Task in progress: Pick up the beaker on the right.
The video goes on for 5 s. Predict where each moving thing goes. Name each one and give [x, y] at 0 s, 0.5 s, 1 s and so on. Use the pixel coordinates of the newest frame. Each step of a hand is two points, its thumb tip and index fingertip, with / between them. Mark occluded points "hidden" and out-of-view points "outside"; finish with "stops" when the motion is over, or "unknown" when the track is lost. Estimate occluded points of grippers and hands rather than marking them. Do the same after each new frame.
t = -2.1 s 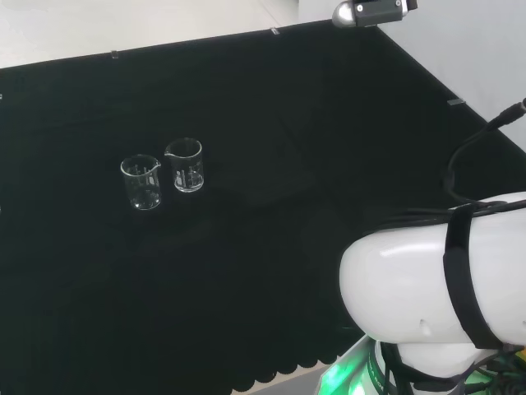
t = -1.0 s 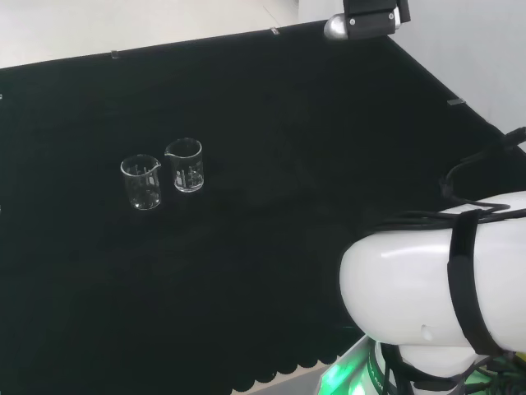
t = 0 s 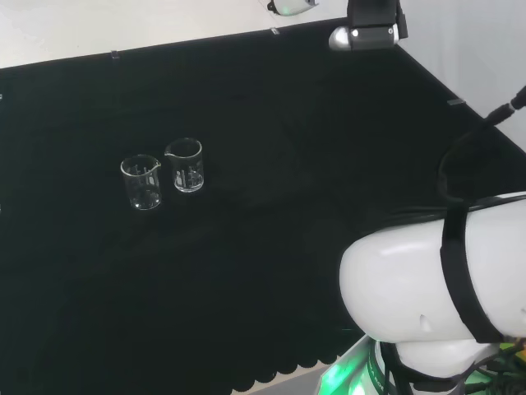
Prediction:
five-fingered robot hand: [270, 7]/[274, 0] [261, 21]/[262, 13] [253, 36]/[251, 25] [246, 46]/[245, 33] [241, 54]/[242, 38] [236, 62]/[239, 43] [238, 78]/[240, 61] [236, 91]/[235, 76] [228, 106]/[227, 90] [225, 122]/[223, 98] [225, 131]/[220, 99]

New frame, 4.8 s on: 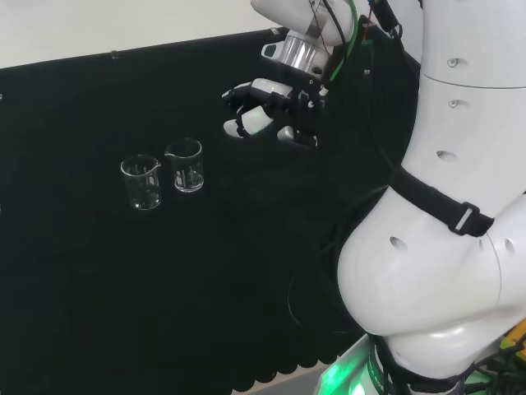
five-fingered robot hand: [227, 128]/[223, 97] [223, 135]/[217, 102] [218, 142]/[211, 106] [213, 143]/[204, 109] [208, 145]/[198, 111] [206, 144]/[194, 115] [205, 150]/[191, 120] [204, 156]/[190, 127] stops

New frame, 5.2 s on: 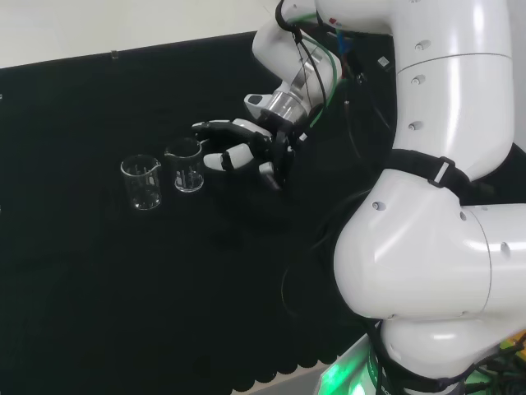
five-fingered robot hand: [205, 160]/[193, 127] [206, 164]/[194, 128] [204, 164]/[192, 129] [200, 165]/[186, 131] [196, 165]/[181, 135] [193, 165]/[179, 138] [190, 166]/[176, 137] [187, 168]/[174, 135] [187, 166]/[174, 133] [187, 168]/[175, 136] [186, 172]/[174, 141]

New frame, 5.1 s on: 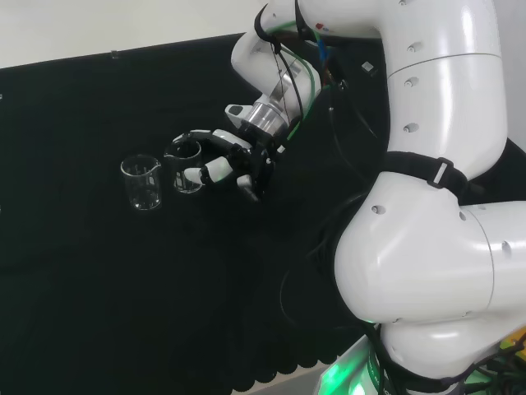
clear glass beaker: [185, 166] [185, 166] [185, 166] [185, 166] [185, 167] [186, 168] [187, 169] [189, 164] [189, 163] [189, 162] [194, 159]
five-fingered robot hand: [186, 173]/[173, 142] [185, 174]/[173, 144] [181, 175]/[168, 146] [178, 175]/[167, 148] [179, 175]/[168, 150] [178, 177]/[173, 153] [176, 178]/[179, 153] [179, 173]/[181, 148] [179, 173]/[180, 147] [180, 174]/[180, 147] [186, 171]/[183, 144]

